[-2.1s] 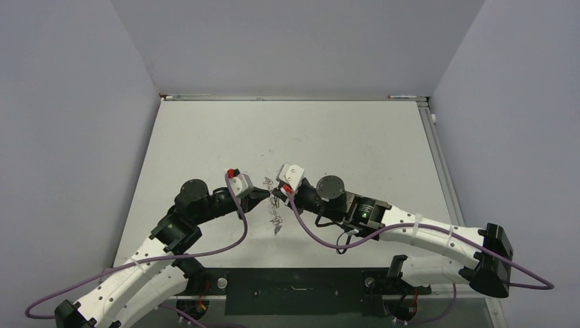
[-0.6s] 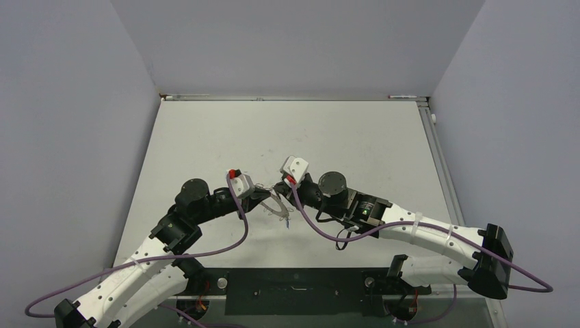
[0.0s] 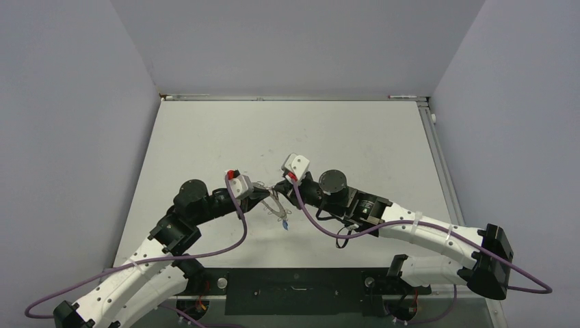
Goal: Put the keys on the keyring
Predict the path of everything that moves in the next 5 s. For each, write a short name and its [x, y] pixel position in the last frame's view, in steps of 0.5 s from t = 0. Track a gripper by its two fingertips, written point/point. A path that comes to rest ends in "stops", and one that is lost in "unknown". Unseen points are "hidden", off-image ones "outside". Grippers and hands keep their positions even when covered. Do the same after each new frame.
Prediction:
metal keyring with keys: [275, 204] [275, 204] [275, 205] [274, 206] [274, 207] [274, 208] [275, 209] [281, 204] [287, 209] [287, 214] [287, 219]
robot's left gripper: [269, 191]/[270, 193] [269, 192]/[270, 194] [269, 192]/[270, 194] [269, 194]/[270, 196] [270, 195]/[271, 197] [270, 195]/[271, 197] [268, 189]/[272, 201] [262, 180]/[273, 204] [268, 184]/[274, 200] [280, 204]/[281, 216] [281, 204]/[282, 213]
robot's right gripper: [276, 186]/[277, 184] [278, 186]/[286, 175] [284, 194]/[291, 179] [280, 199]/[283, 186] [274, 197]/[275, 187] [274, 198]/[275, 194] [275, 198]/[275, 195] [282, 192]/[283, 189] [288, 197]/[288, 194] [290, 204]/[290, 201] [288, 209]/[289, 206]

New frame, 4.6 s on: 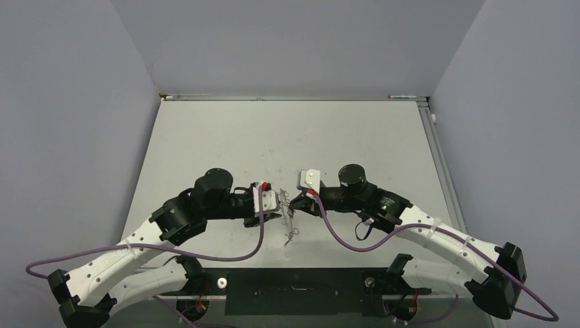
metal keyring with keys: [287, 215] [287, 220] [287, 224] [289, 223] [284, 216] [284, 211] [279, 212] [276, 216] [276, 215] [273, 210] [275, 209]
robot's left gripper: [280, 203]/[281, 215] [282, 205]/[283, 213] [285, 206]/[285, 211] [286, 211]/[286, 214] [283, 201]/[283, 204] [281, 195]/[281, 198] [278, 196]/[279, 198] [277, 196]/[278, 199] [276, 196]/[277, 199] [273, 191]/[273, 194] [273, 191]/[274, 193]
robot's right gripper: [290, 206]/[290, 203] [288, 210]/[288, 207] [286, 212]/[286, 209] [287, 215]/[287, 212] [285, 214]/[286, 198] [287, 206]/[289, 189] [281, 201]/[283, 190] [282, 200]/[283, 192] [282, 199]/[282, 196] [284, 196]/[285, 192] [282, 198]/[285, 186]

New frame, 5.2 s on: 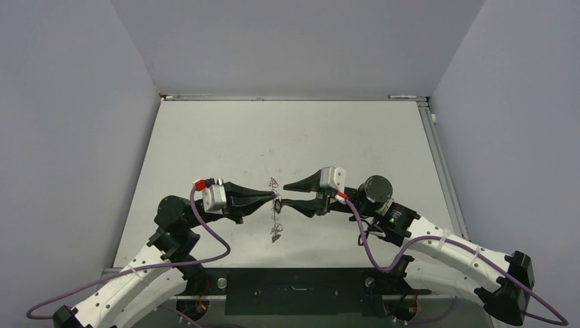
metal keyring with keys: [275, 208] [275, 208] [275, 208] [276, 204] [281, 199] [295, 212] [288, 225] [285, 222] [283, 225] [283, 230] [286, 234]
robot's left gripper: [274, 192]/[275, 195] [274, 194]/[275, 196] [274, 194]/[275, 196] [270, 190]/[272, 199] [262, 182]/[267, 194] [266, 183]/[271, 195] [272, 197]/[274, 209] [280, 206]/[280, 213] [284, 210]/[284, 216] [287, 212]/[286, 219] [286, 215]/[286, 218]
robot's right gripper: [281, 199]/[283, 186] [275, 200]/[276, 190] [274, 199]/[275, 195] [279, 193]/[279, 190] [282, 186]/[284, 183] [296, 197]/[297, 195] [291, 211]/[291, 208] [291, 215]/[291, 212] [289, 219]/[289, 216] stops

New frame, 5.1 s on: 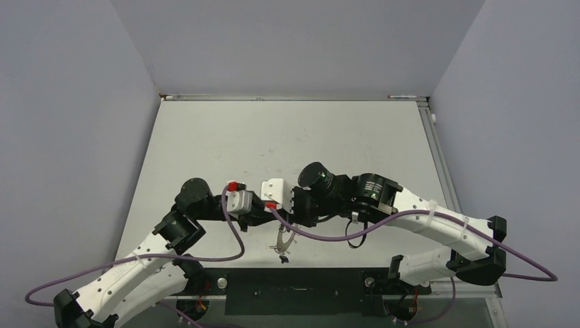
metal keyring with keys: [286, 235] [282, 221] [278, 219] [275, 221] [276, 221] [279, 218] [278, 220] [275, 223] [273, 222] [273, 218] [272, 216]
robot's left gripper: [284, 214]/[284, 216] [278, 206]/[278, 209] [278, 207]/[278, 209] [277, 207]/[277, 209] [276, 205]/[276, 208] [276, 205]/[276, 208] [275, 206]/[275, 209] [275, 206]/[275, 209] [274, 206]/[275, 208] [274, 205]/[274, 208] [272, 202]/[273, 204]
robot's right gripper: [286, 220]/[286, 213] [291, 215]/[294, 195] [284, 214]/[285, 201] [281, 210]/[281, 206] [281, 208]/[281, 205] [283, 210]/[283, 203] [282, 215]/[283, 201] [279, 214]/[279, 203] [275, 213]/[275, 204] stops

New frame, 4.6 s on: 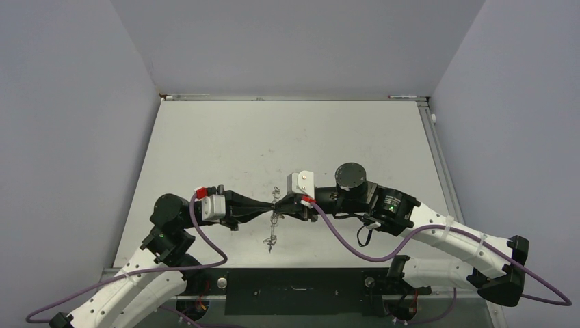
metal keyring with keys: [274, 217] [272, 216] [273, 217] [274, 217] [280, 217] [282, 220] [285, 233] [283, 231] [281, 228] [281, 230] [281, 224]
robot's left gripper: [273, 204]/[274, 207] [271, 200]/[272, 203] [271, 200]/[272, 202] [271, 199]/[271, 202] [269, 197]/[271, 204] [275, 197]/[277, 208] [281, 202]/[282, 213] [284, 208]/[284, 216] [285, 211]/[285, 217] [286, 215]/[286, 217] [281, 208]/[281, 211]
robot's right gripper: [274, 210]/[275, 204] [274, 212]/[274, 201] [273, 209]/[273, 202] [273, 204]/[273, 201] [281, 204]/[281, 200] [285, 205]/[286, 201] [289, 218]/[289, 215] [287, 218]/[287, 215] [287, 218]/[287, 215] [287, 219]/[287, 215] [290, 212]/[293, 194]

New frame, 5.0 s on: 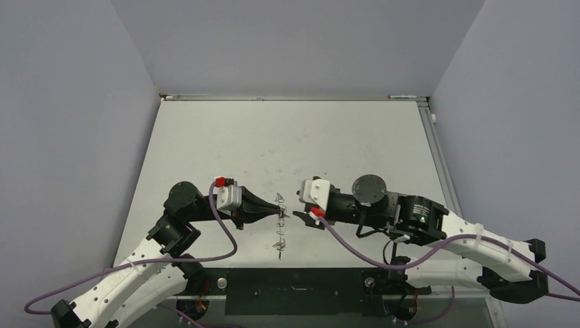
metal keyring with keys: [281, 224] [279, 226] [276, 229] [274, 230] [274, 228] [271, 221] stops
robot's left gripper: [280, 208]/[280, 210] [276, 210]/[276, 213] [275, 212]/[275, 215] [275, 212]/[275, 215] [274, 212]/[274, 215] [271, 206]/[271, 209] [268, 198]/[269, 201] stops
robot's right gripper: [293, 212]/[296, 194] [287, 214]/[289, 200] [282, 220]/[282, 211] [278, 221]/[278, 214] [277, 218]/[277, 215] [276, 216]/[277, 212] [278, 225]/[279, 213] [279, 214]/[281, 202] [276, 206]/[278, 196] [274, 199]/[276, 193] [274, 200]/[275, 197]

